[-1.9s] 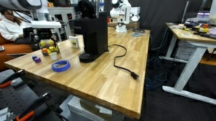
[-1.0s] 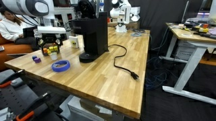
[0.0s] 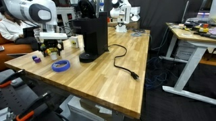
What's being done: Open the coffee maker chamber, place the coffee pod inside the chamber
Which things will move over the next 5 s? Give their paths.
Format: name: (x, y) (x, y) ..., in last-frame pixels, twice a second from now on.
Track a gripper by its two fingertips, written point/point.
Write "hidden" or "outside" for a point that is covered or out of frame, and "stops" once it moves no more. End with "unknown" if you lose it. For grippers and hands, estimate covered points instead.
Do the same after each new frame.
white coffee pod: (54, 56) (54, 56) (52, 55) (51, 50) (48, 45) (46, 40) (43, 36) (50, 28) (54, 24) (54, 23) (55, 23)
black two-finger gripper: (45, 57)/(59, 55) (48, 57)/(57, 56) (48, 56)/(56, 55) (46, 50)/(55, 49) (43, 45)/(53, 44) (40, 41)/(50, 39) (37, 36)/(47, 35) (44, 28)/(54, 27) (48, 25)/(59, 23) (49, 24)/(59, 23) (49, 23)/(59, 22)

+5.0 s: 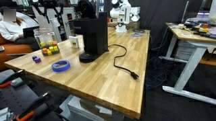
white coffee pod: (55, 23) (57, 19) (60, 17) (60, 17) (64, 10) (72, 10) (75, 11) (77, 14) (80, 16) (80, 18) (81, 19)
black two-finger gripper: (49, 23)/(59, 22) (51, 19)/(62, 18) (54, 17)/(64, 16) (54, 17)/(65, 16) (59, 11)/(69, 9) (66, 10)/(76, 9) (69, 11)/(80, 10) (72, 13)/(82, 12) (74, 15)/(84, 14) (75, 17)/(85, 16) outside

